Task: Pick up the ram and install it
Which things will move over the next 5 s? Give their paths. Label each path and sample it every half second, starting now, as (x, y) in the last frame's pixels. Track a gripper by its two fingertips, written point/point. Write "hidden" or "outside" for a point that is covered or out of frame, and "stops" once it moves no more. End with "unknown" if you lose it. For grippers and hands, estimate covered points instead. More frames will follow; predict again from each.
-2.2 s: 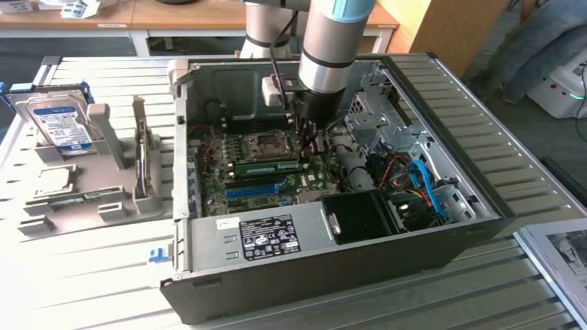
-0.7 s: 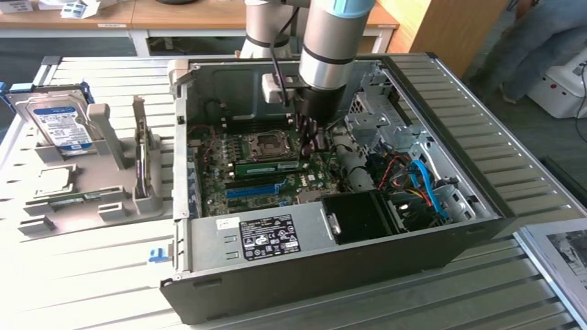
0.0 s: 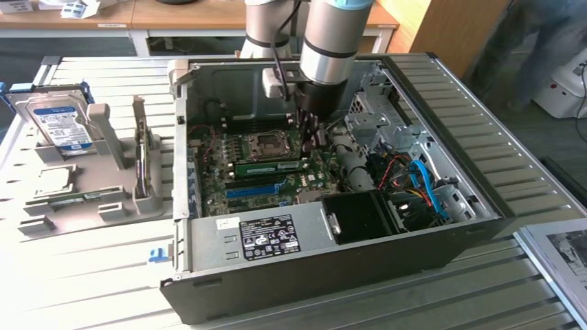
robot gripper: (300, 156)/(307, 154) (300, 154)/(308, 152) (300, 153)/(308, 151) (300, 153)/(308, 151) (295, 154)/(304, 152) (289, 155)/(297, 153) (281, 156)/(289, 154) (276, 156)/(284, 155) (270, 157)/(279, 155) (265, 157)/(274, 156) (261, 158)/(270, 156)

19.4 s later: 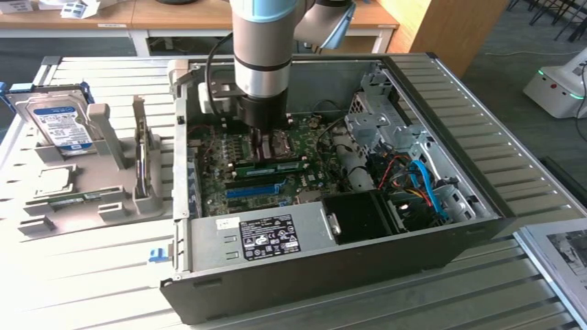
robot gripper: (255, 167)/(263, 165) (255, 164)/(263, 162) (255, 161)/(263, 159) (255, 158)/(263, 156) (255, 155)/(264, 154) (255, 153)/(264, 151) (255, 150)/(264, 148) (255, 147)/(264, 145) (255, 144)/(265, 142) (255, 141)/(265, 139) (255, 137)/(265, 135)

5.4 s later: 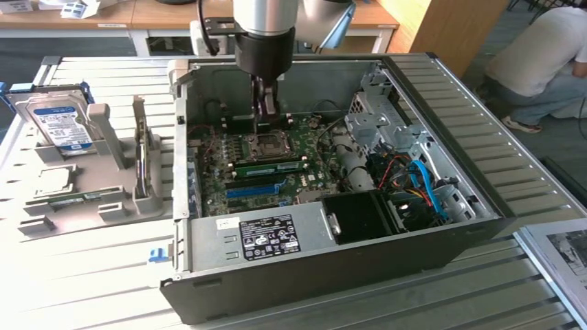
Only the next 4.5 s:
robot gripper: (255, 133)/(265, 131) (255, 129)/(266, 127) (255, 125)/(266, 124) (255, 123)/(266, 121) (255, 120)/(266, 119) (255, 118)/(266, 116) (258, 116)/(269, 114) (266, 116)/(277, 114) (274, 115)/(284, 114) (274, 115)/(284, 114)

